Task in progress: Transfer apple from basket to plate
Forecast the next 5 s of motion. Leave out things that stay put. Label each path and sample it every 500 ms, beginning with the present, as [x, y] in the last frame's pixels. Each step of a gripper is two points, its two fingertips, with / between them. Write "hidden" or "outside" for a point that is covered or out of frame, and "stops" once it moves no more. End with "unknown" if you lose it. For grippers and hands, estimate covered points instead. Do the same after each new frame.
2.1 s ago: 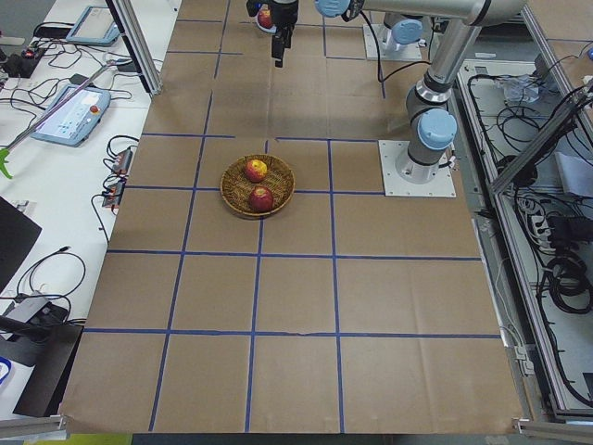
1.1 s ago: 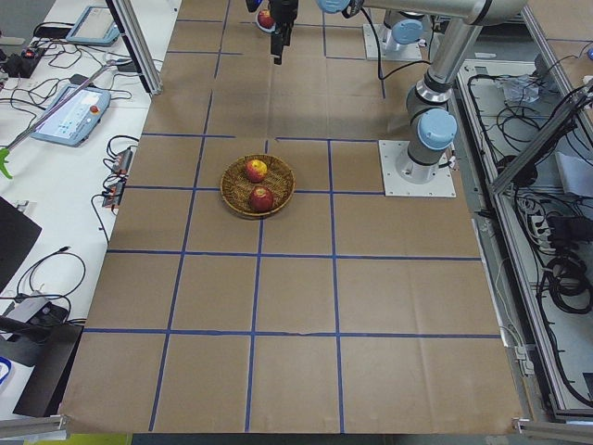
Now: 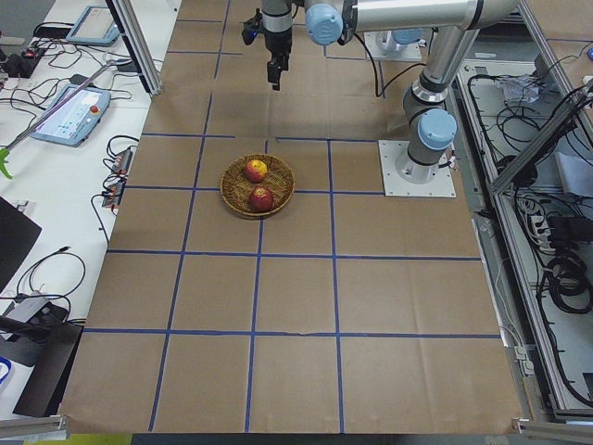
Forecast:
red-yellow apple: [256, 171] [256, 171] [256, 171] [256, 171] [256, 171] [255, 167] [254, 142] [253, 120] [258, 107] [264, 94] [268, 85]
robot's left gripper: [277, 89]/[285, 71] [263, 136]/[273, 117] [248, 159]/[259, 140] [250, 174]/[260, 156] [255, 181]/[263, 162] [254, 183]/[262, 165] [251, 174]/[255, 162] [254, 124]/[256, 114] [267, 96]/[267, 87] stops

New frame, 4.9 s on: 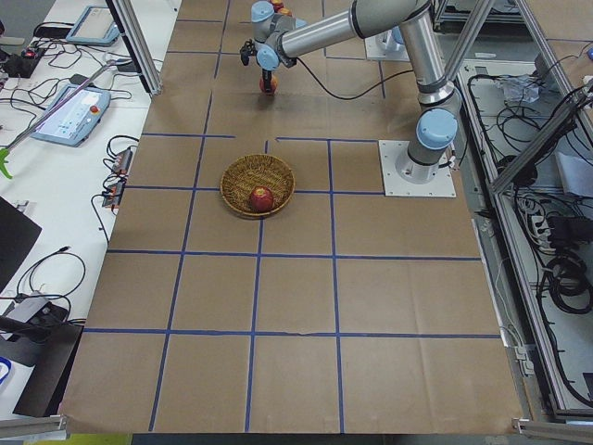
robot's left gripper: [269, 92]/[269, 84] [270, 93]/[270, 84] [269, 91]/[269, 78] [265, 76]/[267, 61] [276, 71]/[280, 54] [283, 72]/[288, 54] stops
robot's right gripper: outside outside outside outside outside [277, 7]/outside [261, 44]/[264, 29] [265, 71]/[267, 55] [266, 80]/[268, 65] [266, 87]/[268, 72] [267, 89]/[268, 79]

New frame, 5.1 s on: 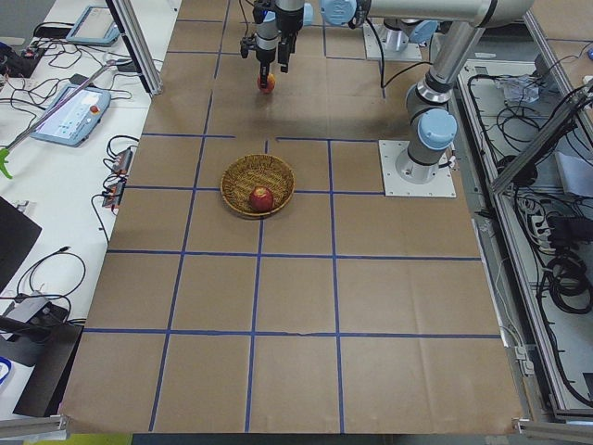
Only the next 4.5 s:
robot's right gripper: [265, 86]/[266, 78] [258, 50]/[259, 41] outside outside outside [276, 1]/outside [276, 1]/outside outside outside outside

